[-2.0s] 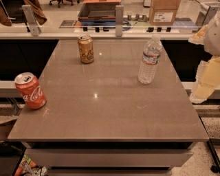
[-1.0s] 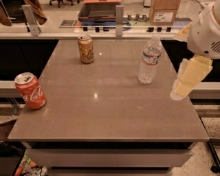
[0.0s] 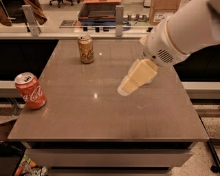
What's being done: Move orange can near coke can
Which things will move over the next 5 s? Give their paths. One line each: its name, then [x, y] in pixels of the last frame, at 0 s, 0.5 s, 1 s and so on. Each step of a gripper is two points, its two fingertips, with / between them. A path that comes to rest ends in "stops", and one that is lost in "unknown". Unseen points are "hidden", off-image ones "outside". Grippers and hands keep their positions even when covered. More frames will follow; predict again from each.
robot gripper: [121, 92]/[140, 41] [110, 86]/[138, 41] [109, 80]/[139, 36] [94, 74]/[124, 35] [81, 69]/[111, 36] [75, 64]/[105, 36] [72, 61]/[104, 35] [70, 57]/[102, 35] [70, 54]/[99, 35] [70, 50]/[96, 34] [70, 48]/[93, 35]

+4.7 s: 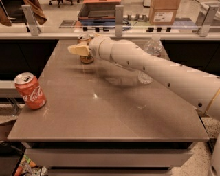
orange can: [86, 49] [85, 50] [83, 50] [81, 49] [81, 43] [77, 43] [70, 53] [62, 66] [56, 79] [52, 88] [52, 93]
robot gripper: [70, 49]/[95, 34] [71, 48]/[92, 35] [72, 46]/[88, 36] [71, 44]/[85, 36] [71, 38]/[85, 29] [65, 38]/[80, 27] [57, 48]/[73, 35] [47, 63]/[64, 47] [40, 76]/[57, 59] [36, 87]/[53, 69] [36, 92]/[52, 74]

